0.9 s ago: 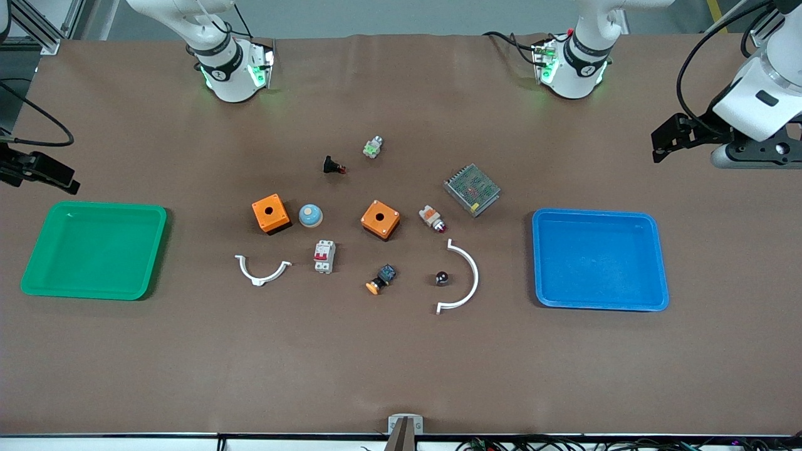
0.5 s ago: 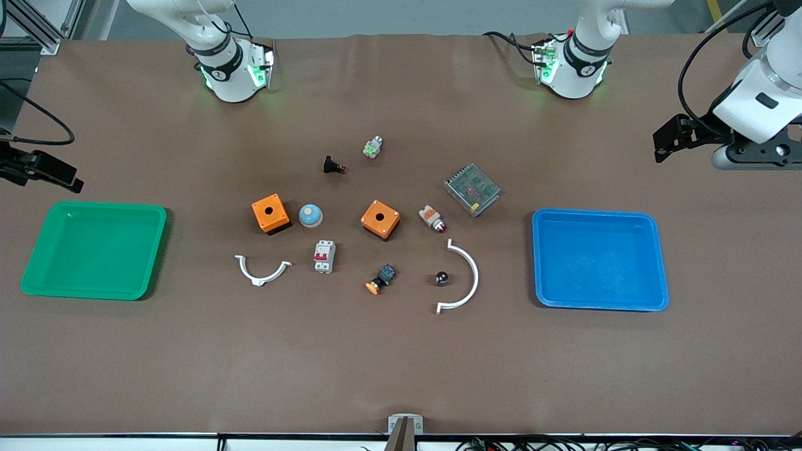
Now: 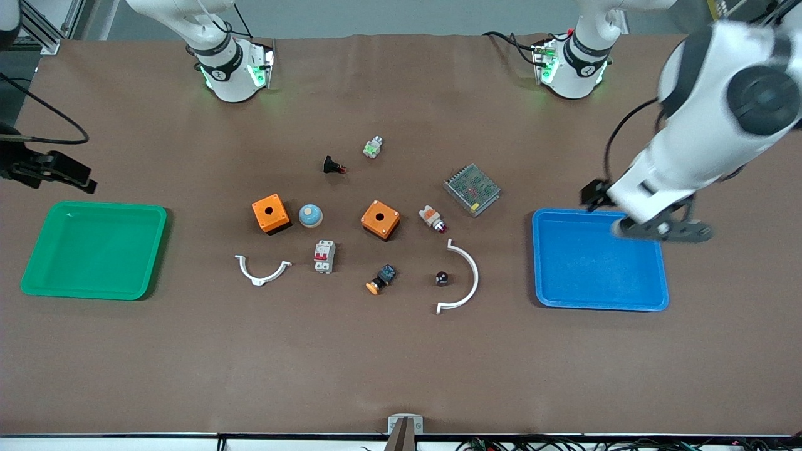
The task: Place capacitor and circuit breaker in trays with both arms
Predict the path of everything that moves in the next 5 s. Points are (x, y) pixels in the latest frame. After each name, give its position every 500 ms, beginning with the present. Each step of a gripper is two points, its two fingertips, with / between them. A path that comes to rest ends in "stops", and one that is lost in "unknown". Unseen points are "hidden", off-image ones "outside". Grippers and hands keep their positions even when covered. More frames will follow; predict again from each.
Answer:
white circuit breaker with red switch: (325, 257) (325, 257) (325, 257) (325, 257) (325, 257) (325, 257) (325, 257) (323, 257) (266, 245) (195, 246) (124, 249)
robot's left gripper: (589, 209)/(638, 212) (491, 270)/(532, 267) (438, 282)/(471, 275) (434, 281)/(458, 276) (431, 278)/(452, 274) (434, 280)/(446, 277) (444, 289)/(456, 286) (523, 291)/(536, 287) (597, 280)/(608, 276) (600, 268)/(611, 264) (610, 277)/(642, 267)
robot's right gripper: (43, 184)/(93, 189) (130, 215)/(178, 212) (238, 239)/(279, 235) (281, 259)/(316, 257) (302, 253)/(336, 253) (305, 257)/(335, 257) (313, 258)/(330, 258) (314, 257)/(328, 258) (258, 252)/(273, 255) (135, 248)/(151, 251) (53, 249)/(70, 250)

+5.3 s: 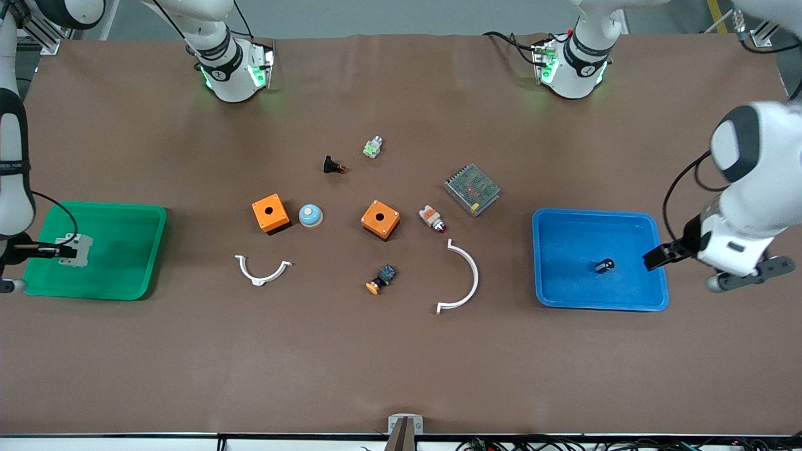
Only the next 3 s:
white circuit breaker with red switch: (75, 251) (92, 253) stops
robot's left gripper: (649, 266)/(689, 254) (683, 220)/(734, 212) (673, 181)/(728, 176) (668, 163)/(722, 158) (664, 163)/(717, 158) stops
robot's right gripper: (57, 252)/(73, 253) (77, 256)/(91, 256) (68, 257)/(94, 257) (24, 230)/(64, 229) (55, 199)/(99, 199) (76, 179)/(122, 182) (37, 180)/(83, 182)

